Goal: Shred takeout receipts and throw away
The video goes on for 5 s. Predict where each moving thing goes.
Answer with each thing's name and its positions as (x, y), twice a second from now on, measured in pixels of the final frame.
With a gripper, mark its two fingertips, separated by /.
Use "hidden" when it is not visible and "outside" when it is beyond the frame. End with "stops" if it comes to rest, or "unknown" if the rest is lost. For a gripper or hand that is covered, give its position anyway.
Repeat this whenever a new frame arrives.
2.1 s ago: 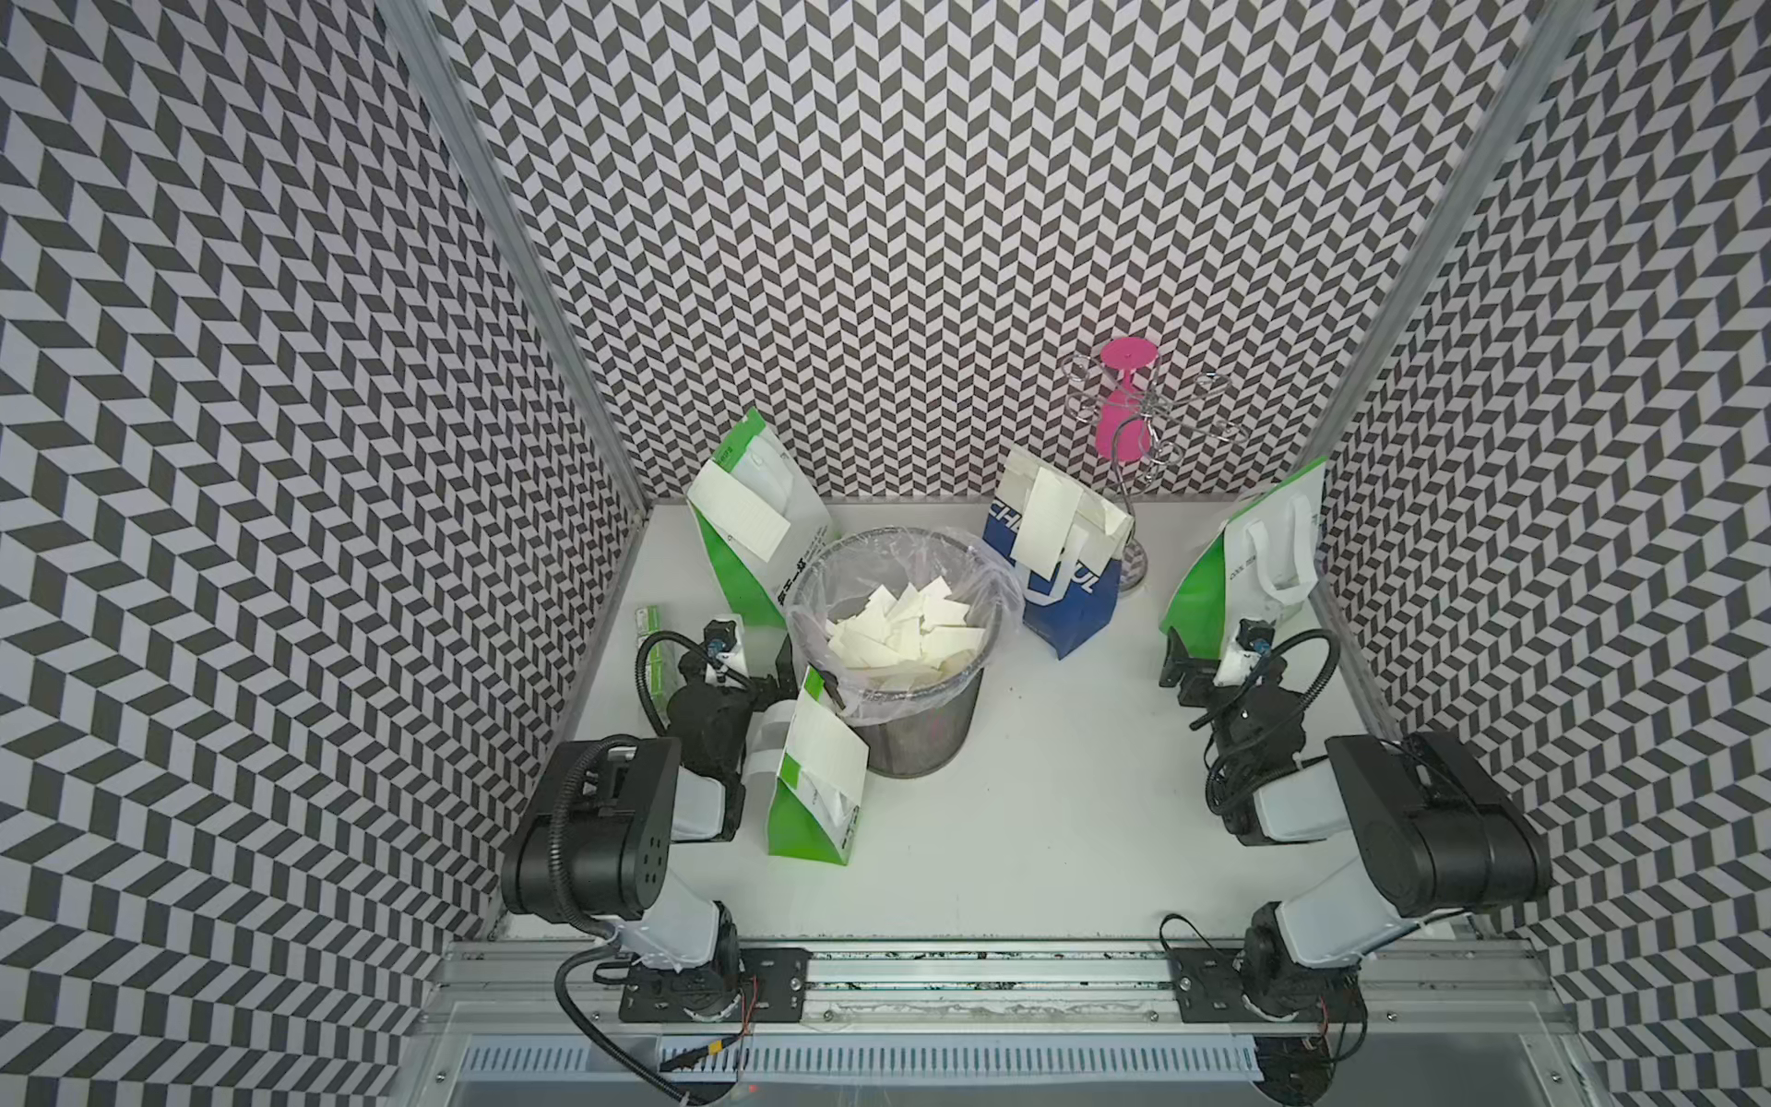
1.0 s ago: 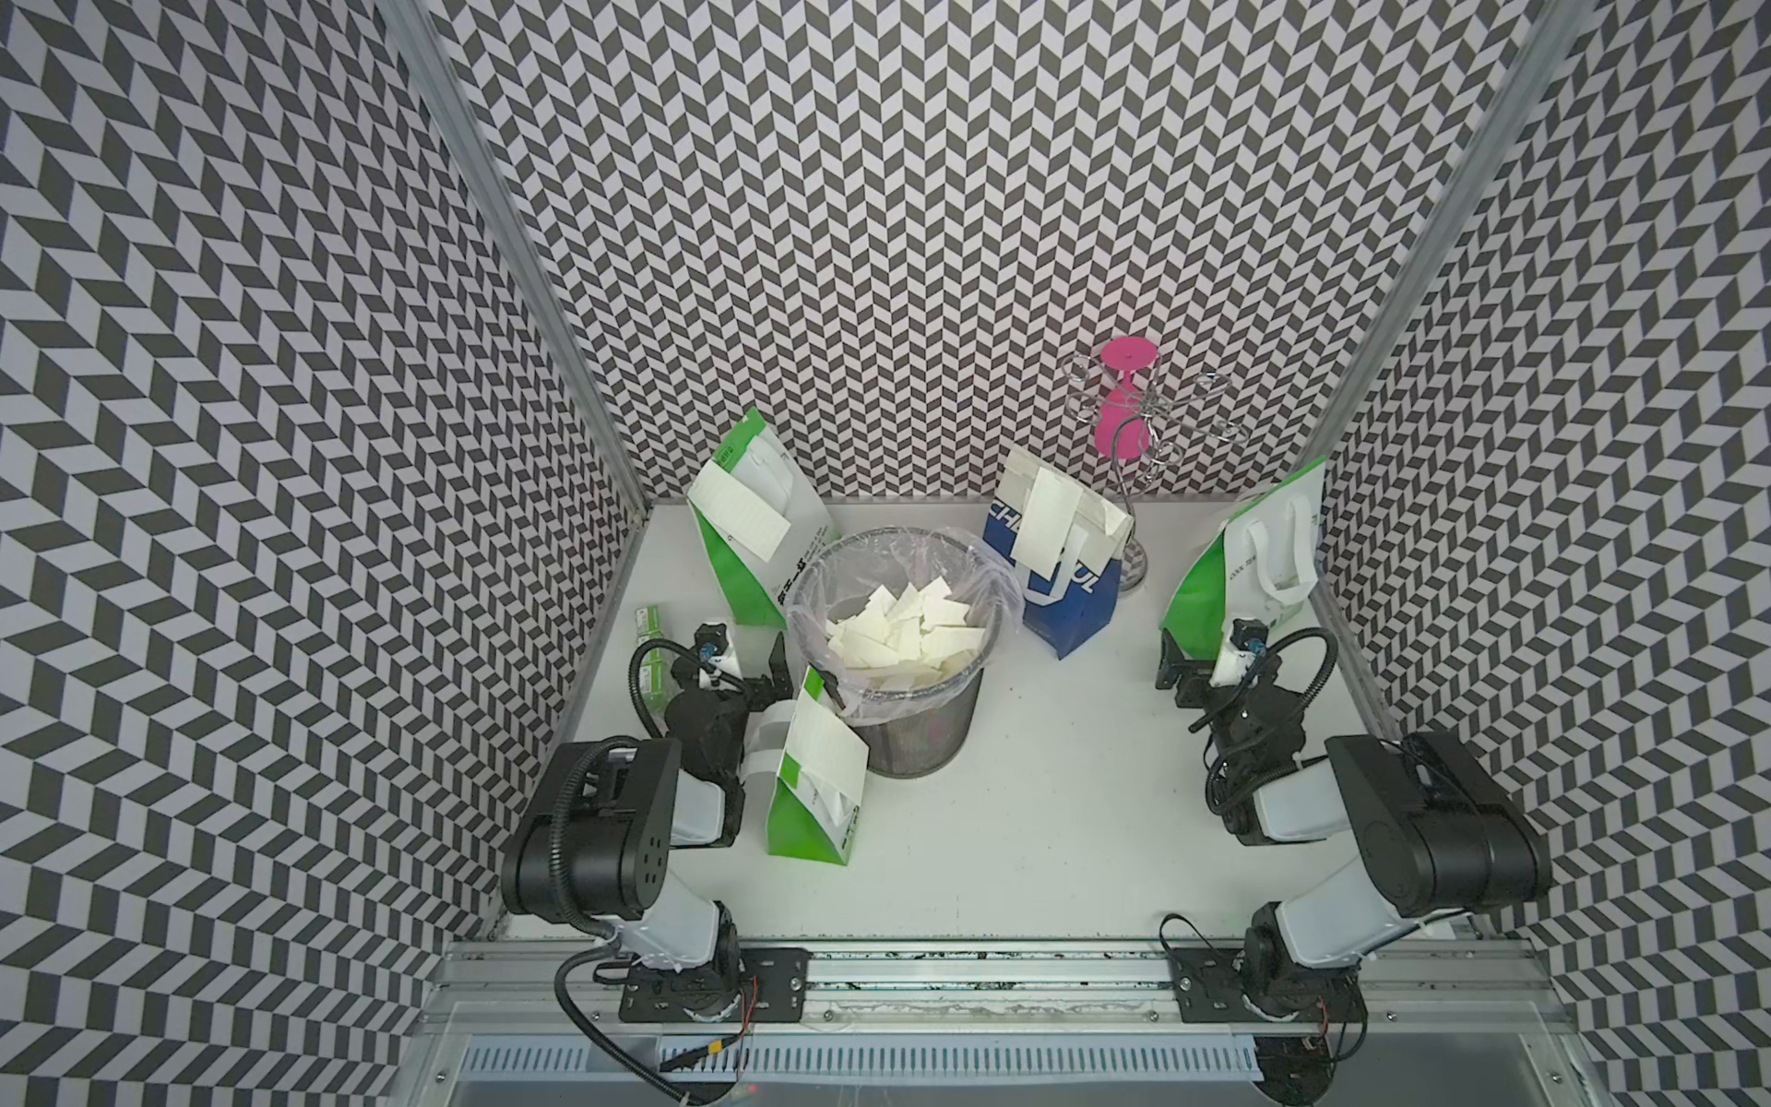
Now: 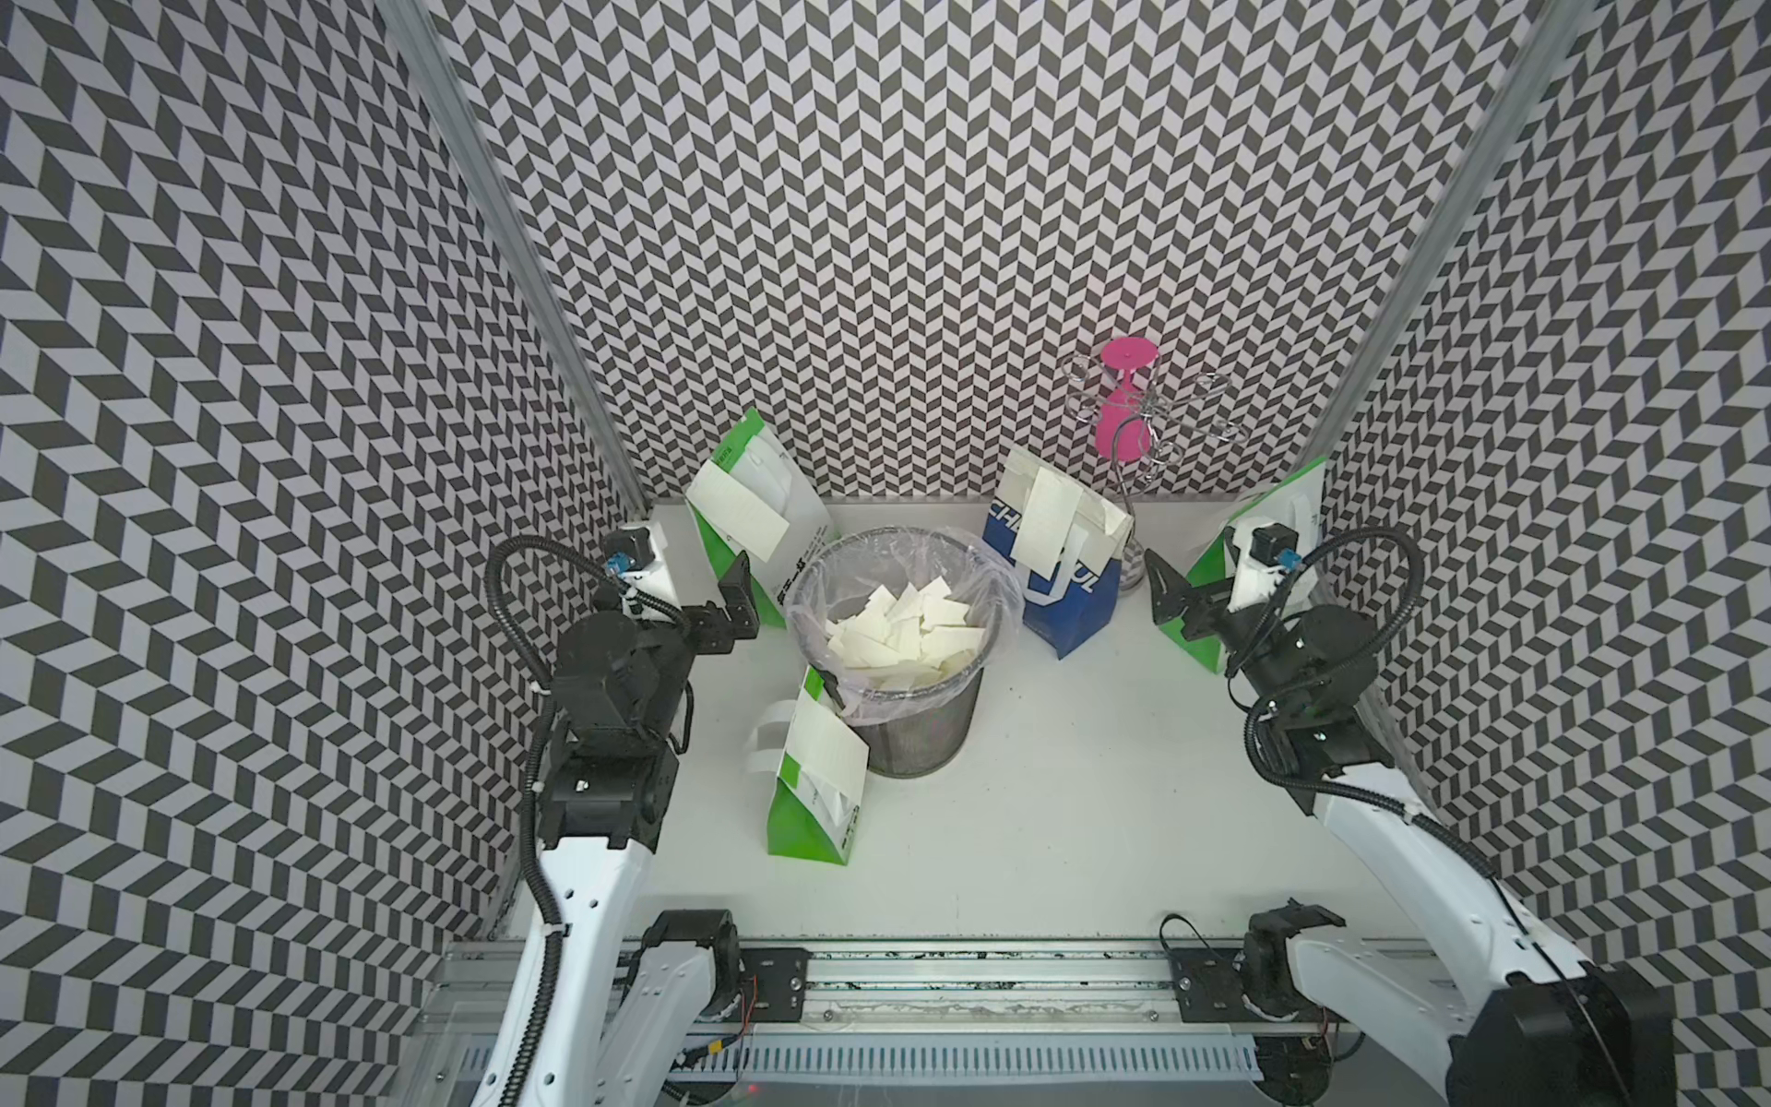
robot's left gripper: (660, 560)/(745, 556) (730, 609)/(796, 606) (749, 687)/(801, 680) (769, 749)/(787, 747) (767, 743)/(790, 741) (782, 769)/(794, 767) (782, 768)/(784, 767) (777, 768)/(779, 768) (773, 774)/(775, 774) (763, 780)/(765, 780) (763, 785)/(765, 785)
robot's right gripper: (1145, 553)/(1218, 533) (1098, 567)/(1154, 530) (1029, 662)/(1064, 607) (988, 687)/(1015, 624) (963, 708)/(986, 643) (950, 723)/(973, 655) (907, 747)/(926, 679) (827, 805)/(845, 736) (778, 783)/(807, 708) (769, 781)/(800, 704) (774, 767)/(791, 723)

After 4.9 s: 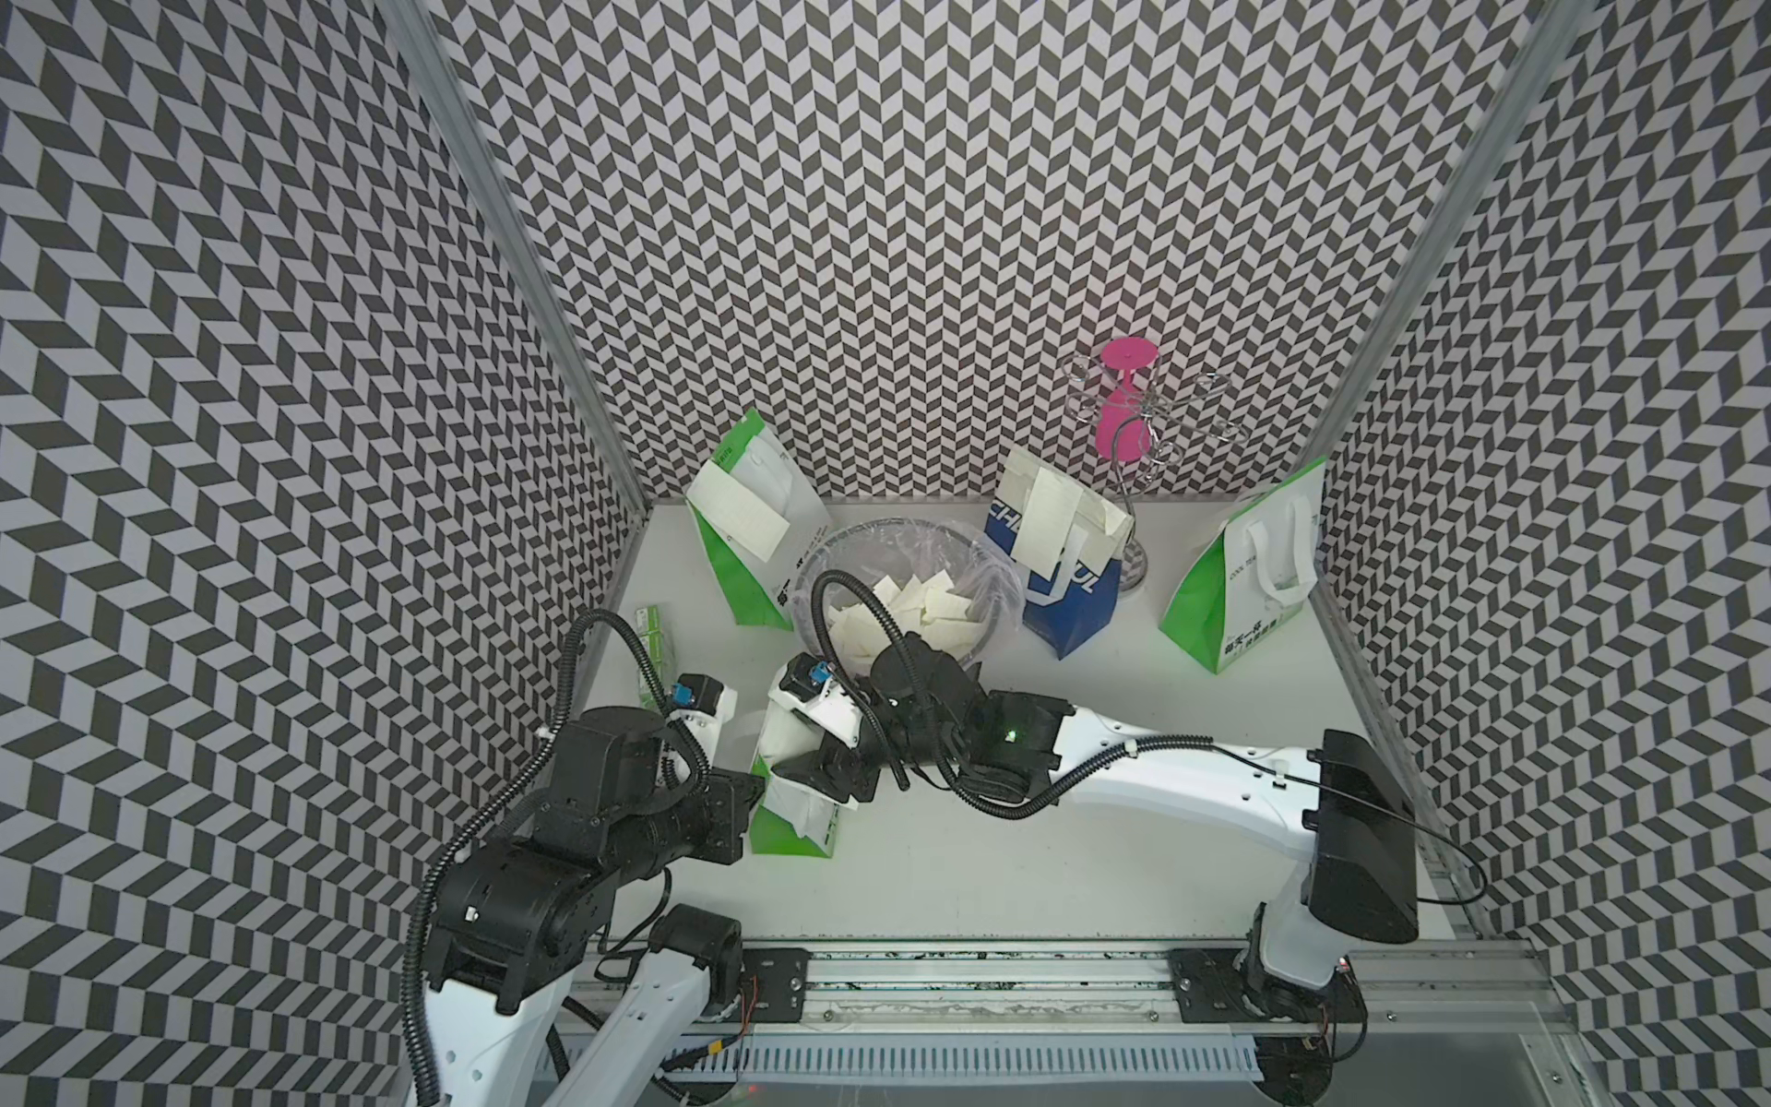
white paper receipt: (791, 733) (791, 753) (794, 755) (820, 699) (877, 614) (932, 536) (945, 515) (938, 515) (941, 515) (949, 523) (941, 531)
robot's left gripper: (762, 784)/(764, 784) (763, 785)/(765, 785) (762, 779)/(764, 779) (759, 773)/(765, 773) (712, 703)/(783, 710) (833, 507)/(884, 532) (918, 462)/(936, 483) (932, 465)/(940, 477) (937, 472)/(940, 477) (941, 476)/(942, 477) (940, 488)/(940, 490)
robot's right gripper: (773, 771)/(792, 721) (775, 745)/(780, 733) (777, 740)/(778, 736) (798, 689)/(800, 685) (879, 593)/(880, 590) (943, 510)/(944, 507) (946, 488)/(947, 485) (943, 486)/(944, 484) (946, 487)/(947, 485) (945, 503)/(953, 480) (958, 500)/(963, 460)

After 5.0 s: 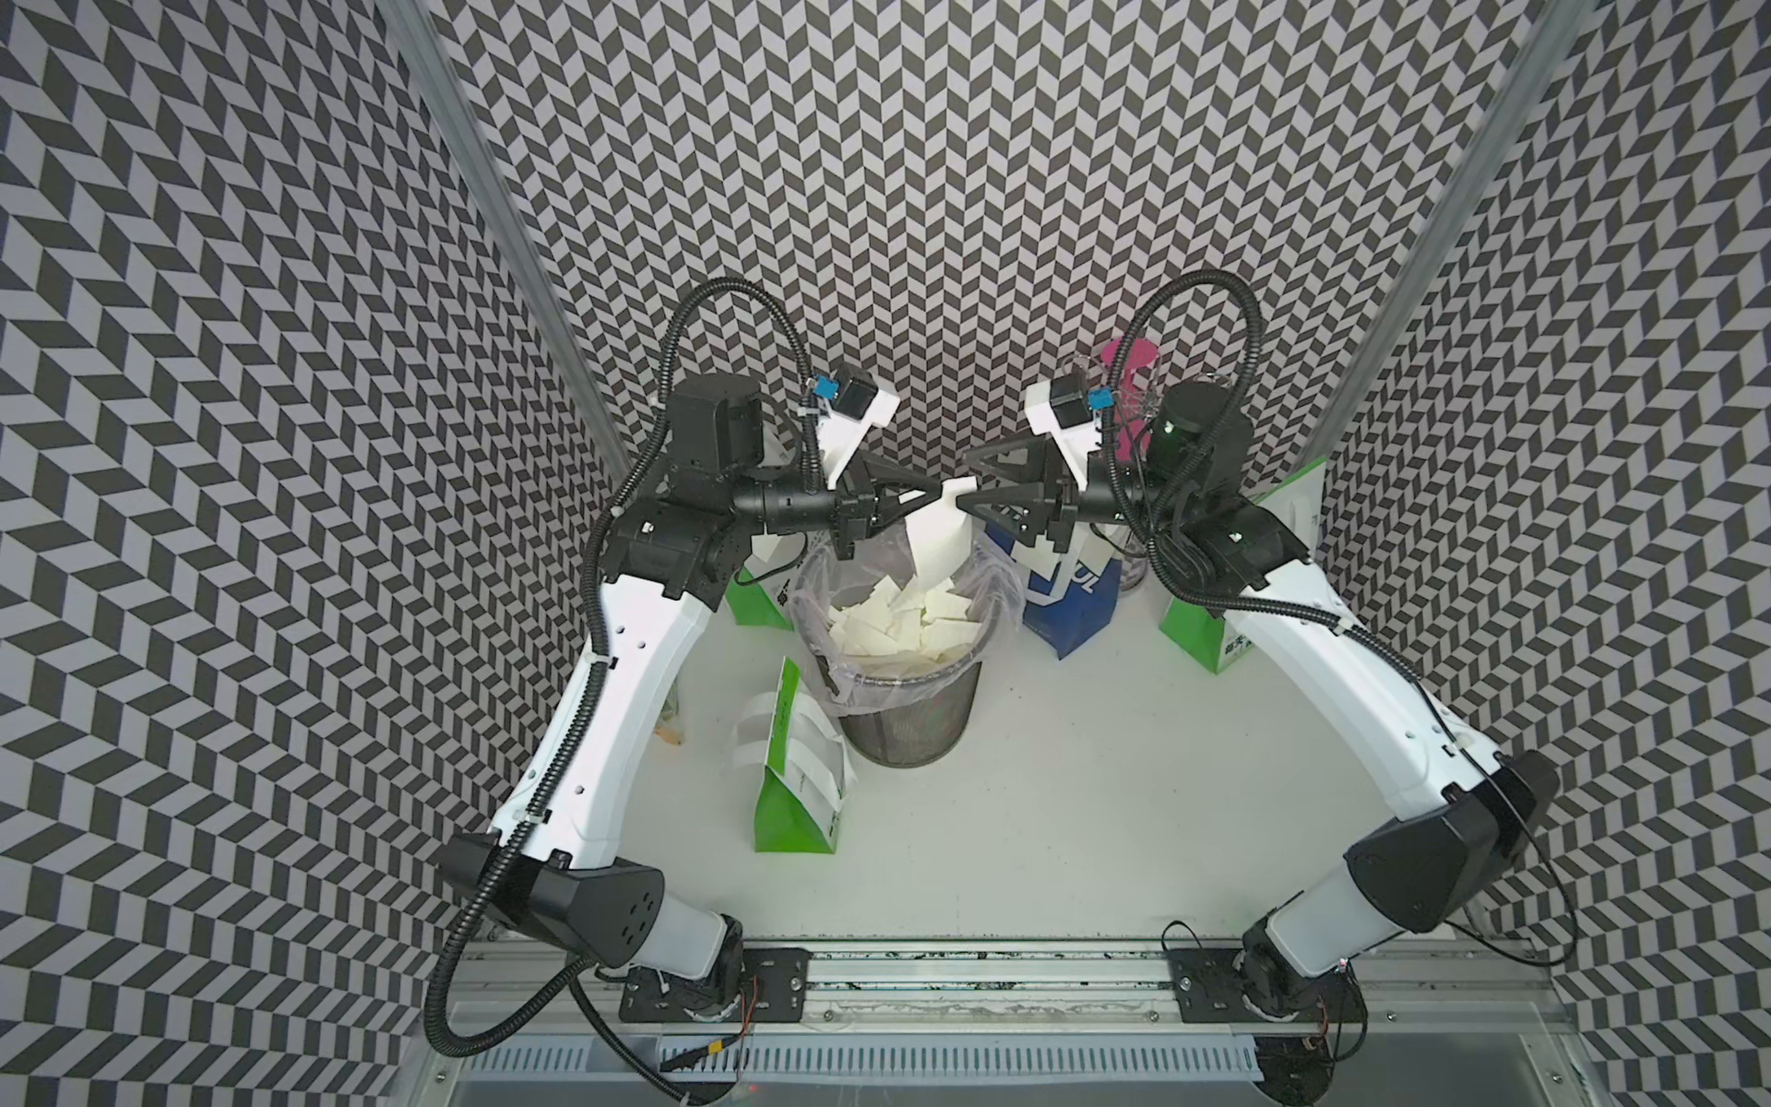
white paper receipt: (941, 531) (937, 535) (939, 531) (952, 519) (997, 497) (1021, 485) (993, 500) (972, 508) (961, 505) (944, 522) (943, 526)
robot's left gripper: (940, 488)/(940, 490) (945, 499)/(945, 500) (943, 503)/(943, 504) (930, 495)/(931, 496) (886, 483)/(888, 484) (900, 480)/(910, 486) (923, 473)/(951, 527) (975, 504)/(981, 524) (971, 509)/(971, 511) stops
robot's right gripper: (958, 500)/(963, 460) (947, 511)/(948, 497) (948, 515)/(949, 512) (972, 512)/(974, 507) (1035, 466)/(1037, 462) (1032, 451)/(1034, 447) (987, 486)/(988, 483) (983, 482)/(983, 480) (968, 499)/(981, 471) (946, 503)/(953, 481) (952, 489)/(954, 485)

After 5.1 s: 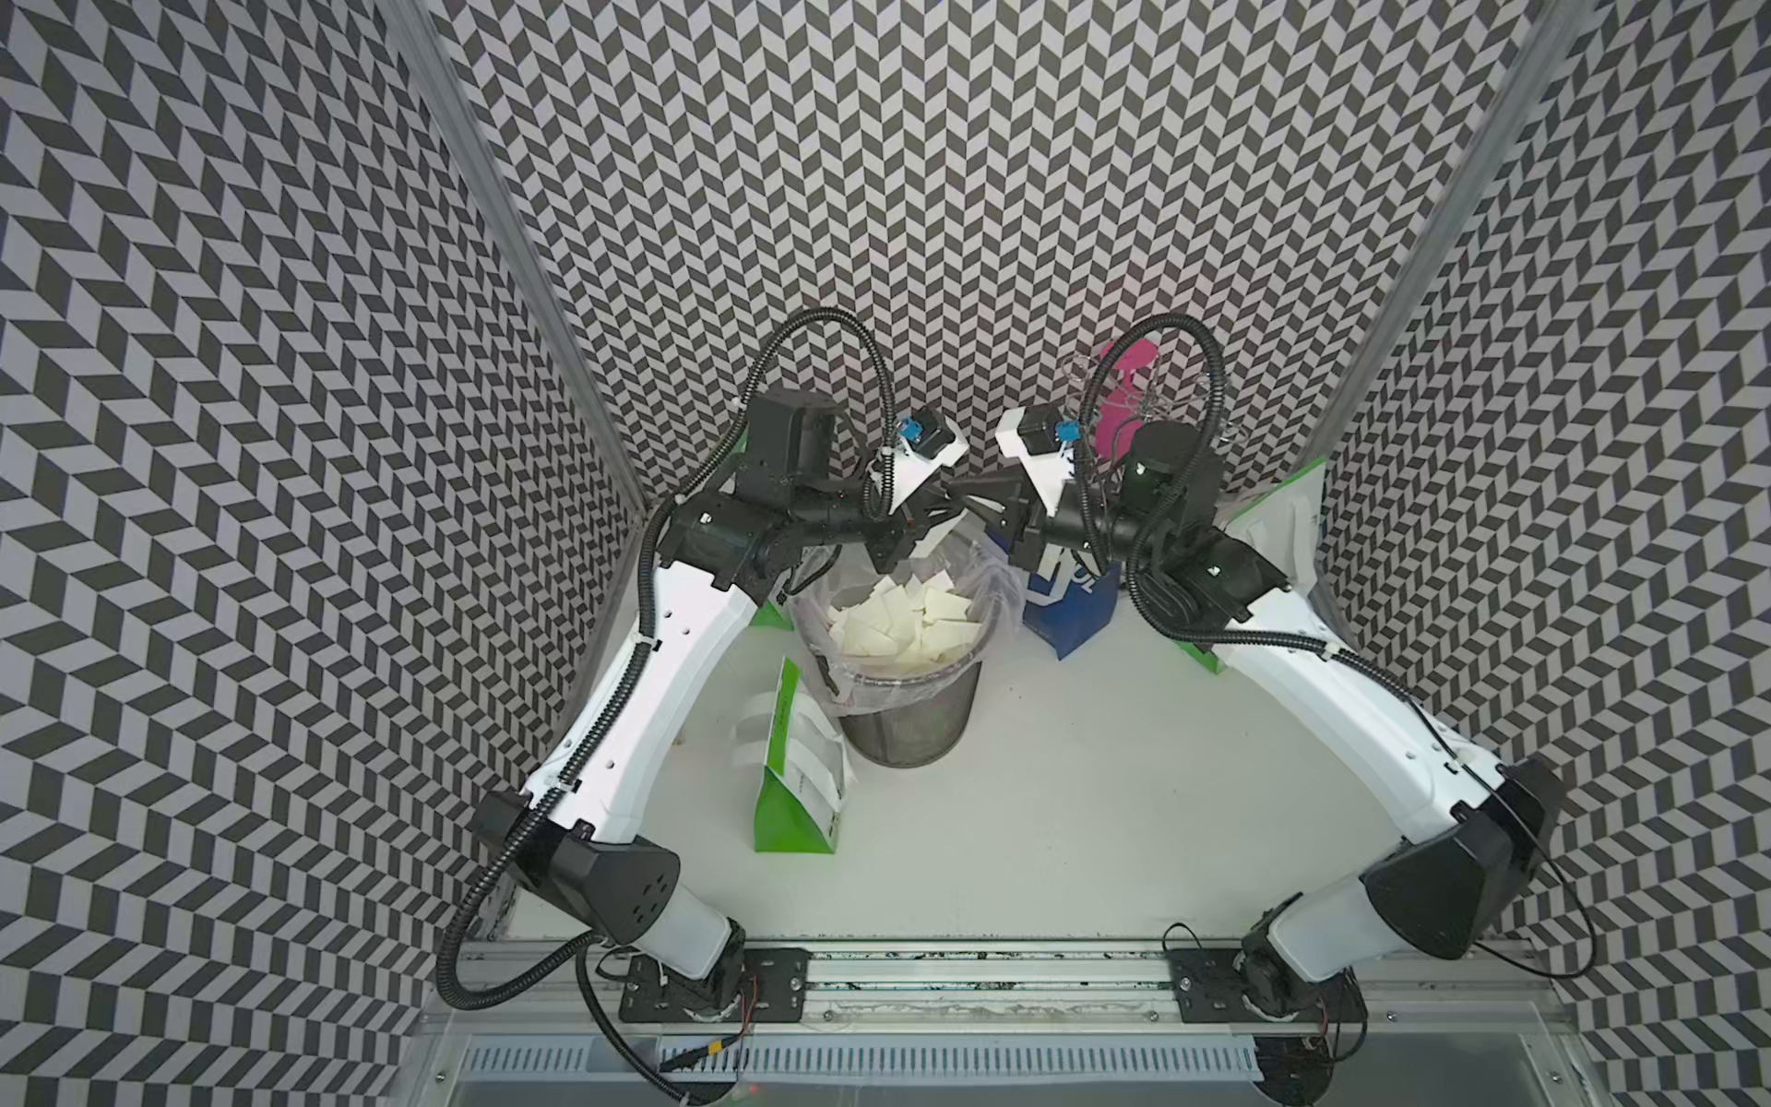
white paper receipt: (944, 526) (910, 506) (916, 517) (911, 502) (923, 518) (923, 517) (918, 508) (949, 512) (928, 603) stops
robot's left gripper: (961, 506)/(962, 508) (942, 486)/(944, 488) (934, 479)/(936, 480) (930, 472)/(931, 474) (938, 480)/(939, 482) (933, 487)/(934, 488) (924, 504)/(925, 505) (872, 536)/(897, 544) (847, 523)/(905, 545) (761, 466)/(833, 484) (642, 501)/(704, 502)
robot's right gripper: (951, 486)/(953, 483) (981, 465)/(983, 463) (931, 546)/(941, 515) (916, 553)/(917, 516) (911, 549)/(905, 516) (897, 506)/(898, 503) (942, 474)/(944, 471) (932, 527)/(933, 524) (909, 558)/(928, 522) (917, 539)/(946, 494) (908, 495)/(938, 451)

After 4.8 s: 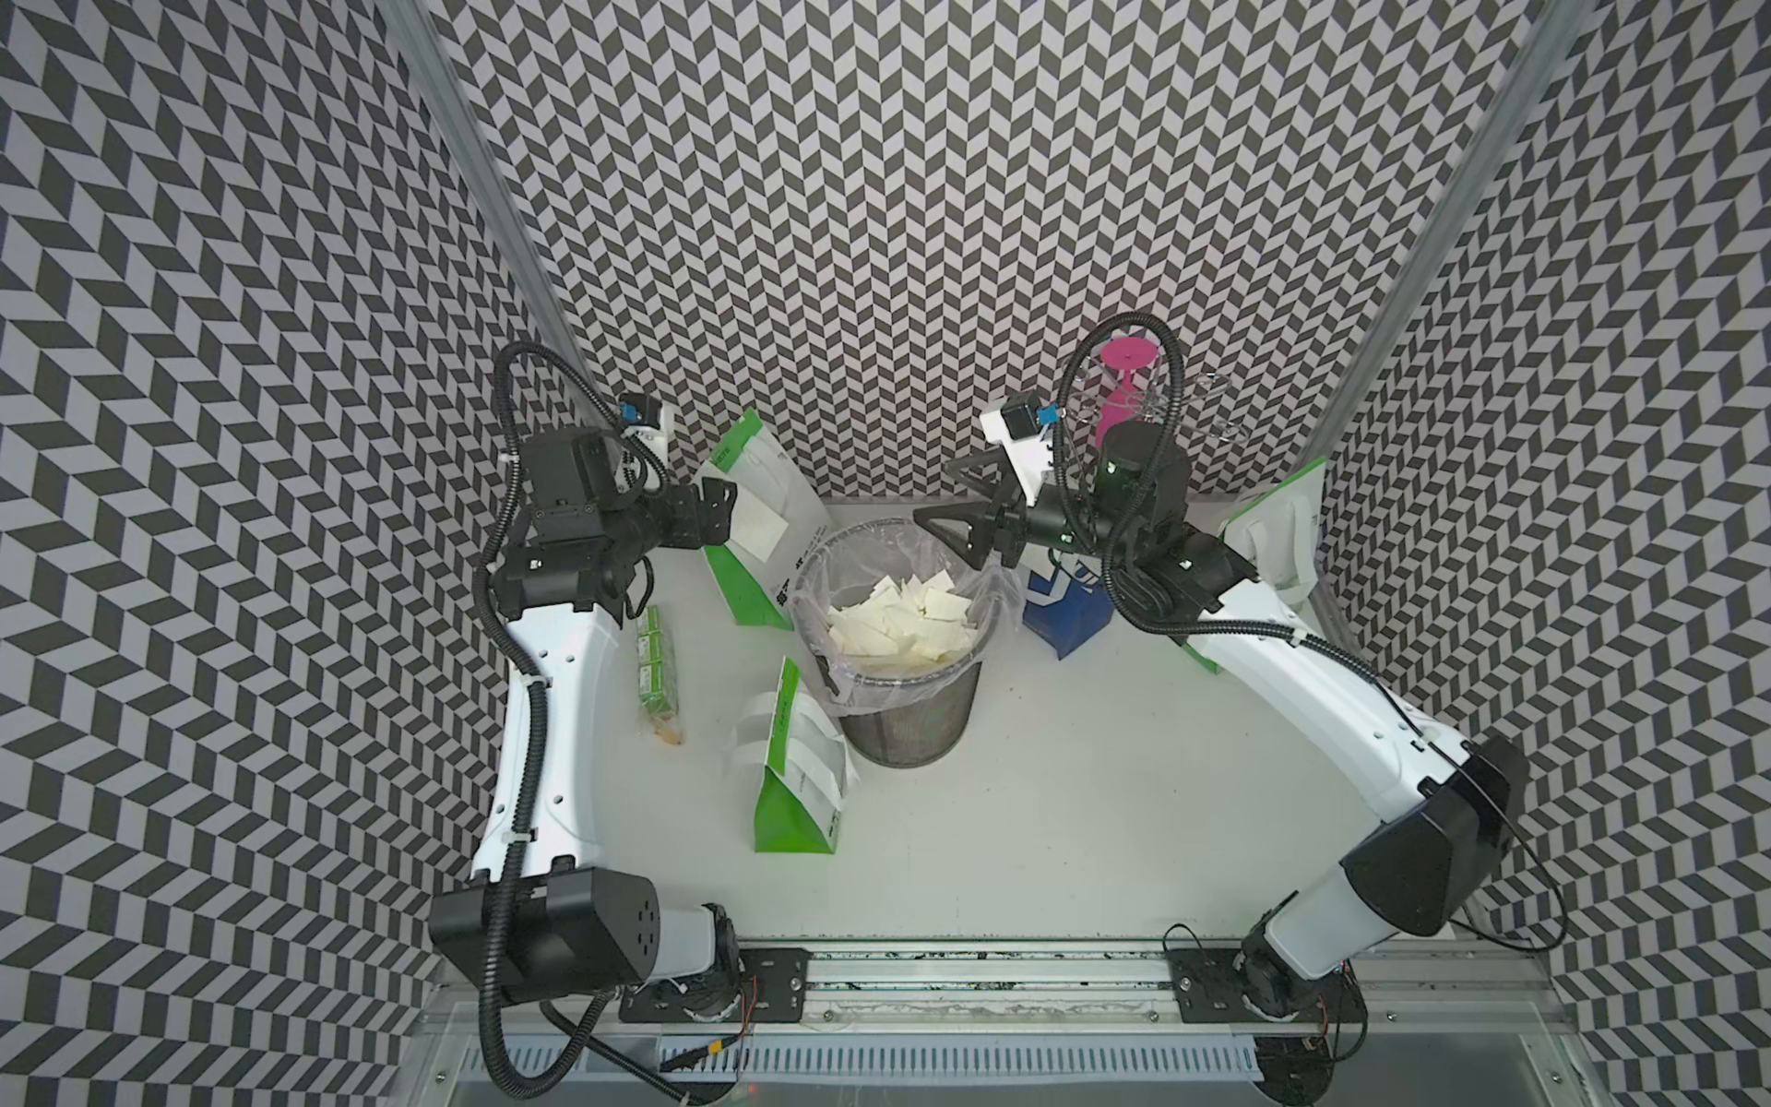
green and white takeout bag: (758, 520) (758, 520) (756, 520) (773, 525) (781, 539) (797, 549) stops
white paper receipt: (736, 512) (736, 512) (725, 512) (737, 517) (745, 533) (767, 541) (785, 538) (794, 537) (788, 538) (766, 546) (767, 547)
robot's left gripper: (666, 485)/(734, 489) (653, 504)/(702, 506) (693, 508)/(717, 510) (727, 503)/(728, 503) (740, 520)/(742, 521) (765, 529)/(766, 530) (780, 515)/(781, 516) (793, 514)/(795, 515) (781, 515)/(782, 516) (762, 533)/(762, 534) (762, 534)/(763, 536)
robot's right gripper: (915, 514)/(944, 470) (892, 490)/(921, 451) (885, 482)/(914, 443) (878, 485)/(908, 445) (864, 487)/(890, 446) (825, 521)/(848, 478) (808, 523)/(830, 482) (804, 511)/(824, 477) (800, 511)/(820, 476) (823, 489)/(849, 448) (862, 473)/(890, 430)

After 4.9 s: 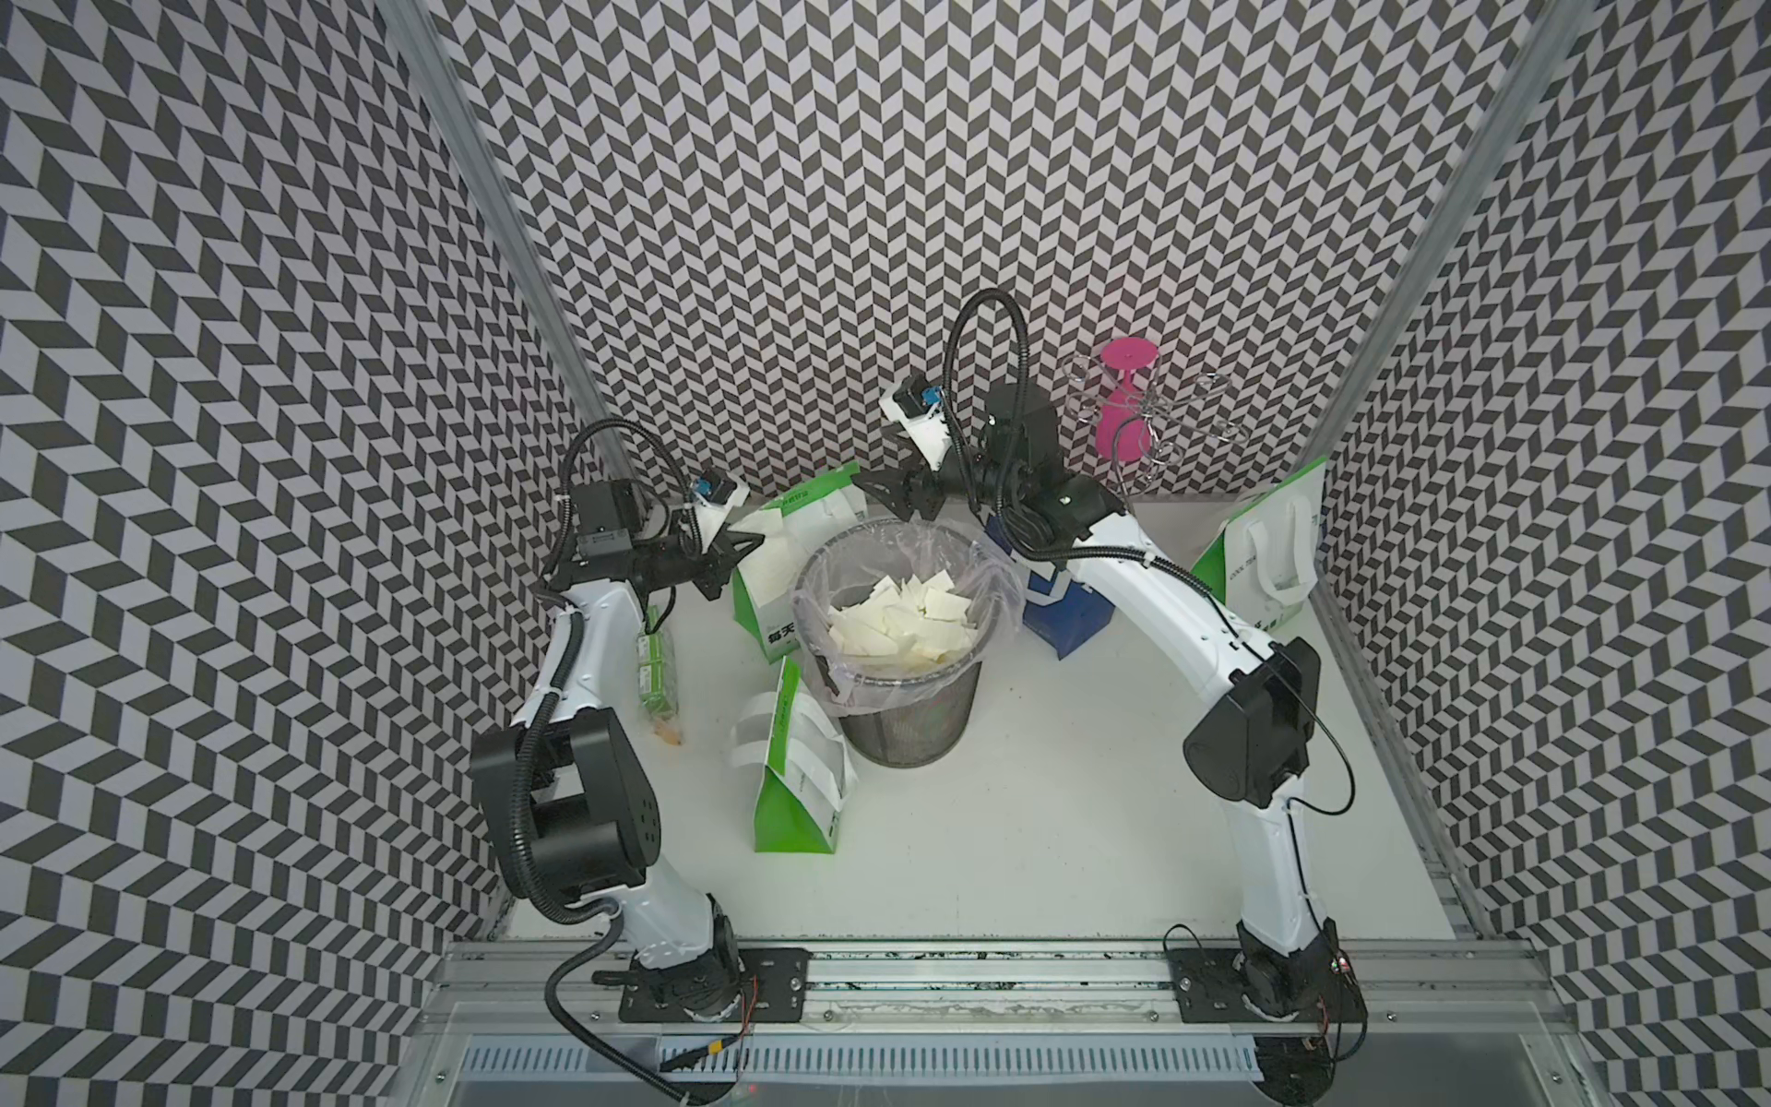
green and white takeout bag: (802, 556) (816, 529) (847, 519) (873, 511) (881, 509) (884, 503) (890, 487) stops
white paper receipt: (766, 551) (769, 523) (799, 514) (824, 505) (829, 495) (826, 480) (832, 458) (837, 467) (830, 473) stops
robot's left gripper: (760, 536)/(761, 537) (768, 500)/(769, 501) (807, 477)/(808, 478) (827, 477)/(827, 479) (832, 472)/(833, 473) (819, 459)/(837, 485) (781, 420)/(821, 438) (841, 410)/(881, 419) (823, 436)/(849, 441) (807, 424)/(824, 428) (808, 426)/(824, 433)
robot's right gripper: (856, 475)/(884, 432) (891, 462)/(919, 413) (901, 466)/(927, 417) (904, 469)/(919, 433) (908, 464)/(909, 461) (910, 457)/(911, 454) (913, 445)/(915, 443) (905, 452)/(907, 450) stops

